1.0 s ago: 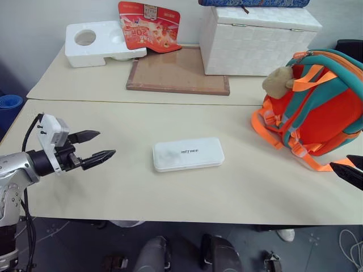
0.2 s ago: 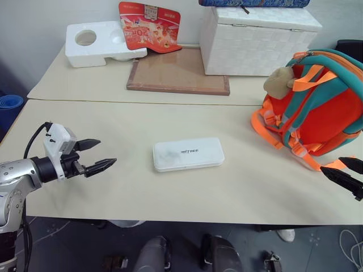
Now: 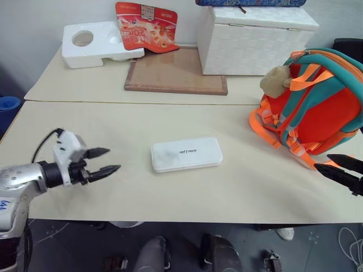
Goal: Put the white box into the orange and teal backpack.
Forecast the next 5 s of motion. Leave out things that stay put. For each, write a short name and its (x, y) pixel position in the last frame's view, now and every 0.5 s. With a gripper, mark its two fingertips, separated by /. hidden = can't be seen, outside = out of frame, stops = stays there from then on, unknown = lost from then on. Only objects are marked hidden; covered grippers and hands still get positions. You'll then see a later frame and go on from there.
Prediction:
white plastic box: (188, 154) (188, 154) (188, 154) (188, 155) (188, 155) (187, 153) (186, 151) (186, 142) (177, 106) (171, 84) (165, 80)
orange and teal backpack: (316, 103) (316, 103) (316, 103) (316, 103) (316, 103) (316, 103) (316, 103) (316, 102) (312, 97) (306, 98) (299, 113)
tan plush keychain: (278, 82) (278, 82) (278, 82) (278, 82) (278, 82) (278, 82) (278, 82) (277, 81) (273, 74) (263, 76) (244, 102)
left gripper: (110, 150)/(121, 166) (131, 154)/(135, 155) (148, 154)/(151, 155) (151, 148)/(154, 150) (143, 152)/(148, 151) (153, 151)/(158, 150) (163, 150)/(168, 149) (168, 143)/(173, 142) (155, 114)/(160, 110) (148, 94)/(153, 90) (145, 87)/(150, 87)
right gripper: (327, 155)/(314, 165) (252, 147)/(248, 149) (222, 142)/(219, 143) (225, 150)/(222, 151) (233, 146)/(230, 147) (233, 149)/(231, 151) (234, 153)/(231, 154) (247, 141)/(244, 143) (259, 109)/(254, 109) (262, 100)/(256, 100) (262, 129)/(252, 135)

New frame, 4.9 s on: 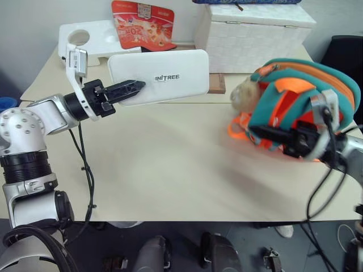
white plastic box: (159, 78) (188, 90) (202, 98) (214, 96) hidden hidden hidden hidden hidden hidden hidden
orange and teal backpack: (301, 109) (288, 128) (287, 134) (286, 132) (284, 130) (283, 126) (282, 127) (282, 128) (278, 126) (278, 125) (276, 122)
tan plush keychain: (246, 96) (234, 124) (240, 137) (236, 134) (232, 129) (231, 126) (229, 125) (225, 123) (195, 108) (194, 132) (187, 141)
left gripper: (140, 86)/(146, 83) (167, 91)/(169, 99) (179, 90)/(180, 105) (195, 83)/(196, 101) (206, 93)/(208, 113) (201, 105)/(203, 130) (225, 103)/(226, 133) (221, 112)/(223, 130) (192, 100)/(193, 114) (190, 126)/(191, 135) (181, 130)/(185, 147)
right gripper: (259, 124)/(248, 128) (275, 149)/(265, 162) (282, 154)/(274, 166) (276, 153)/(269, 164) (267, 152)/(260, 162) (260, 148)/(253, 156) (257, 149)/(250, 157) (258, 150)/(251, 158) (268, 149)/(261, 157) (270, 149)/(264, 157) (269, 145)/(263, 150)

